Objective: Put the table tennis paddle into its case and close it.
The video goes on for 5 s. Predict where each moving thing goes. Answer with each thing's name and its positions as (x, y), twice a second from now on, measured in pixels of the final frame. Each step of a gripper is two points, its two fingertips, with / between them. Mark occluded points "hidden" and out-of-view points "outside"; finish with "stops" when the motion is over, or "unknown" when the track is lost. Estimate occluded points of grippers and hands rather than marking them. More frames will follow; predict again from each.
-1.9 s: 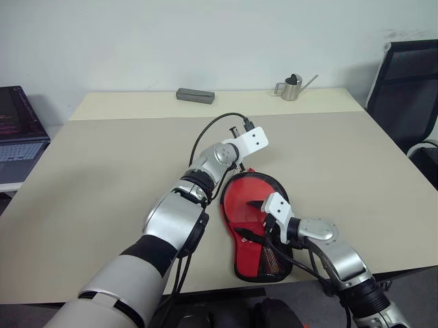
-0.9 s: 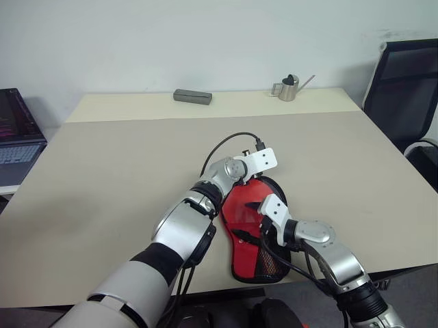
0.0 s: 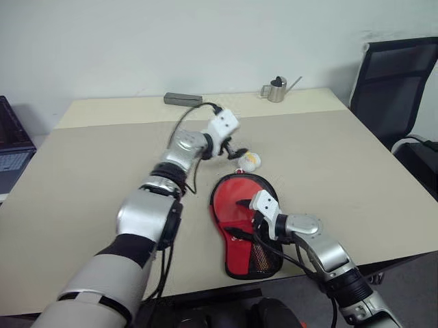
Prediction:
red and black paddle case: (246, 225) (255, 225) (257, 226) (257, 225) (258, 226) (257, 225) (255, 225) (256, 226) (253, 228) stops
white plush zipper charm: (249, 162) (259, 162) (261, 162) (259, 162) (261, 162) (261, 163) (259, 163) (259, 163) (255, 165) (254, 167) (252, 168)
left gripper: (233, 136)/(248, 150) (199, 157)/(213, 176) (212, 176)/(224, 198) (246, 190)/(255, 218) (270, 197)/(276, 225) (276, 204)/(281, 234) (270, 199)/(276, 225) (264, 204)/(271, 230) (260, 207)/(266, 233) (258, 208)/(264, 234) (257, 208)/(262, 235)
right gripper: (235, 202)/(223, 228) (245, 196)/(234, 219) (278, 183)/(268, 207) (299, 189)/(289, 215) (300, 187)/(289, 212) (302, 177)/(289, 202) (305, 158)/(290, 182) (298, 154)/(285, 178) (293, 150)/(278, 172) (275, 137)/(257, 146) (256, 153)/(244, 158)

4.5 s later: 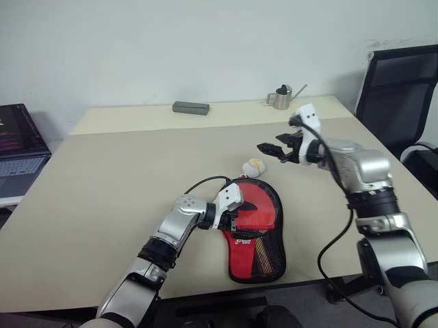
red and black paddle case: (251, 230) (250, 230) (250, 230) (249, 230) (249, 231) (250, 232) (250, 232) (253, 232) (257, 233) (260, 235) (261, 236)
white plush zipper charm: (254, 167) (252, 168) (251, 168) (250, 169) (249, 169) (257, 169) (267, 167) (291, 171) (309, 195) (314, 217) (315, 221)
right gripper: (275, 137)/(257, 146) (256, 153)/(244, 158) (251, 160)/(240, 168) (249, 164)/(241, 174) (247, 165)/(241, 176) (256, 165)/(250, 176) (266, 164)/(261, 173) (291, 166)/(286, 176) (309, 188)/(305, 195) (316, 208)/(312, 215) (318, 213)/(313, 219)

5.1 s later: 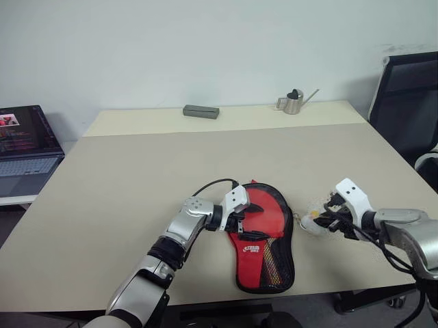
red and black paddle case: (261, 236) (261, 236) (261, 236) (261, 236) (261, 236) (265, 237) (269, 238) (274, 241) stops
white plush zipper charm: (315, 222) (313, 217) (313, 221) (314, 221) (311, 219) (324, 226) (339, 254) (350, 317) (342, 300) (327, 293) (286, 316)
left gripper: (264, 210)/(270, 236) (264, 210)/(270, 236) (264, 210)/(270, 236) (264, 210)/(270, 236) (264, 210)/(270, 236) (268, 208)/(275, 235) (273, 208)/(280, 234) (279, 208)/(285, 235) stops
right gripper: (319, 214)/(313, 220) (315, 206)/(309, 210) (311, 210)/(299, 218) (313, 213)/(300, 221) (314, 215)/(304, 223) (327, 221)/(318, 231) (342, 249)/(333, 262) (352, 308)/(347, 327) (343, 286)/(339, 316) (340, 265)/(337, 296) (336, 253)/(338, 288)

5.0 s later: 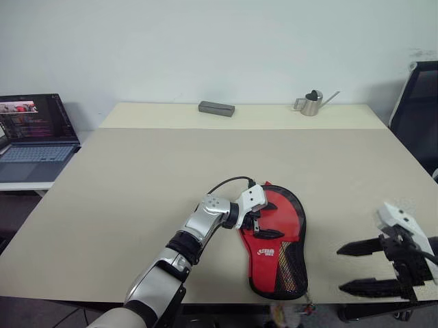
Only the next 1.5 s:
white plush zipper charm: (286, 316) (286, 315) (287, 309) (289, 304)
left gripper: (278, 208)/(285, 235) (249, 200)/(259, 225) (214, 189)/(226, 213) (190, 180)/(206, 204)
right gripper: (336, 253)/(338, 288) (320, 214)/(316, 241) (304, 181)/(296, 202) (299, 165)/(291, 182)

